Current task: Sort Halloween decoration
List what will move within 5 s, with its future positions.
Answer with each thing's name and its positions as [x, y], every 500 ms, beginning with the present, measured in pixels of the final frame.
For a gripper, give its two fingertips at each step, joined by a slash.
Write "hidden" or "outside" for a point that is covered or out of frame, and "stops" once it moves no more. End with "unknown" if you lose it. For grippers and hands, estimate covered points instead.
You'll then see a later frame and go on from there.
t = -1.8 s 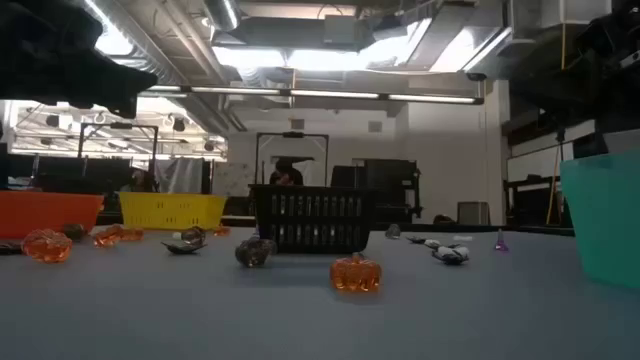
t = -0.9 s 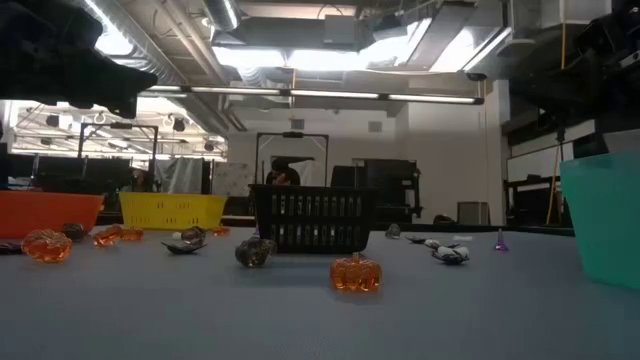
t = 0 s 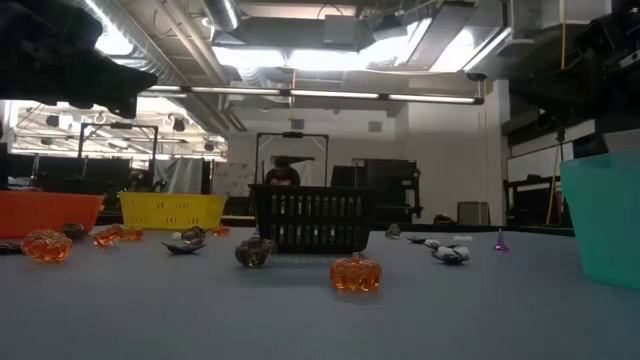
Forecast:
robot's right gripper: [512, 81]/[512, 81] [510, 80]/[509, 82] [518, 38]/[503, 66] [500, 19]/[484, 44] [483, 117]/[466, 122] [500, 207]/[476, 200] [515, 232]/[486, 223] [515, 239]/[487, 229] [506, 235]/[489, 229] [501, 233]/[487, 228] [509, 244]/[494, 238]

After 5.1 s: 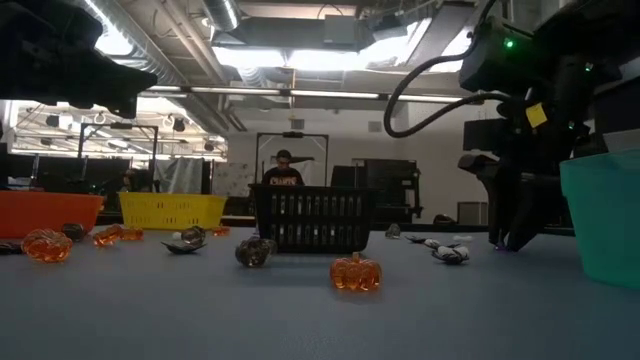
purple witch hat: [501, 241] hidden hidden hidden hidden [393, 143] [332, 100] [259, 91] [217, 113] [208, 129] hidden
robot's right gripper: [508, 244]/[493, 238] [507, 244]/[492, 238] [507, 245]/[492, 238] [500, 242]/[497, 240] [499, 239]/[497, 239] [408, 149]/[407, 149] [322, 81]/[322, 81] [263, 87]/[263, 87] [207, 110]/[208, 110] [213, 118]/[214, 118] [209, 122]/[219, 120]

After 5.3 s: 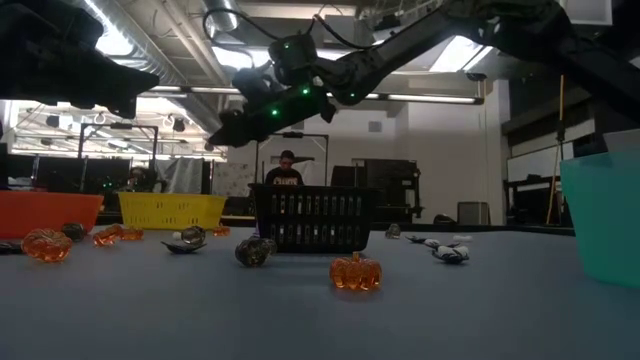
robot's right gripper: [213, 132]/[224, 130] [266, 86]/[270, 85] [355, 39]/[355, 44] [413, 119]/[412, 122] [418, 174]/[420, 182] [409, 186]/[419, 190] [404, 201]/[416, 201] [409, 226]/[420, 225] [409, 232]/[420, 230] [410, 233]/[420, 231] [411, 238]/[421, 235]

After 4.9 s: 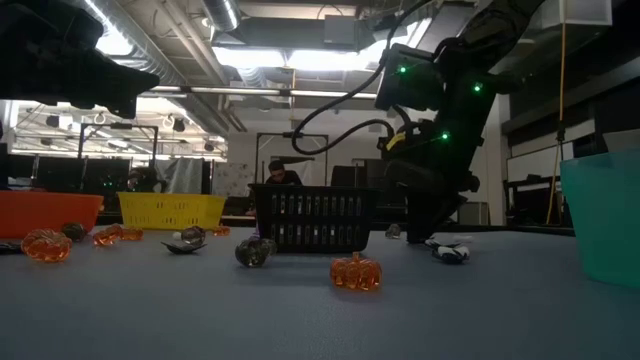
black plastic spider: [417, 240] [417, 240] [417, 240] [413, 237] [404, 231] [395, 225] [368, 198] [334, 164] [329, 158] hidden hidden
robot's right gripper: [410, 238]/[421, 235] [411, 238]/[422, 236] [411, 239]/[422, 236] [412, 239]/[422, 236] [413, 238]/[420, 237] [409, 230]/[416, 228] [360, 180]/[367, 183] [325, 147]/[329, 152] [323, 143]/[327, 148] stops

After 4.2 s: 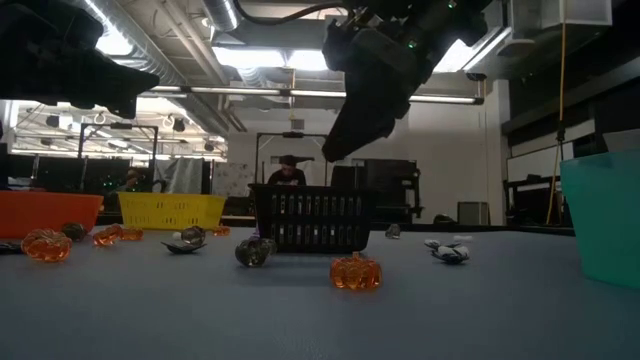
robot's left gripper: [157, 81]/[157, 81] [157, 81]/[157, 81] [162, 83]/[161, 82] [170, 65]/[163, 56] [182, 75]/[177, 65] [216, 83]/[219, 77] [243, 153]/[249, 148] [225, 205]/[232, 203] [222, 226]/[230, 226] [220, 228]/[228, 228] [215, 230]/[223, 230]
robot's right gripper: [323, 142]/[327, 148] [322, 139]/[328, 150] [322, 139]/[328, 150] [327, 132]/[332, 143] [364, 88]/[366, 97] [413, 71]/[412, 77] [451, 106]/[448, 107] [457, 130]/[456, 130] stops

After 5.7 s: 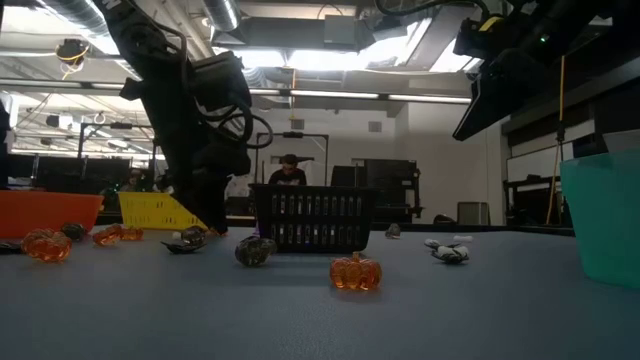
translucent orange pumpkin: [217, 231] [217, 231] [217, 231] [219, 215] [153, 186] [80, 179] hidden hidden hidden hidden hidden
robot's left gripper: [217, 229]/[221, 230] [217, 229]/[221, 230] [217, 229]/[221, 230] [217, 213]/[221, 212] [162, 179]/[165, 175] [46, 175]/[48, 173] [47, 176]/[50, 175] [49, 176]/[53, 175] stops
robot's right gripper: [457, 130]/[456, 131] [457, 130]/[456, 131] [457, 130]/[456, 131] [457, 130]/[456, 131] [457, 130]/[456, 131] [457, 130]/[456, 131] [457, 130]/[456, 131] [456, 130]/[455, 130] [454, 130]/[455, 128] [455, 130]/[455, 129] [456, 158]/[459, 154]

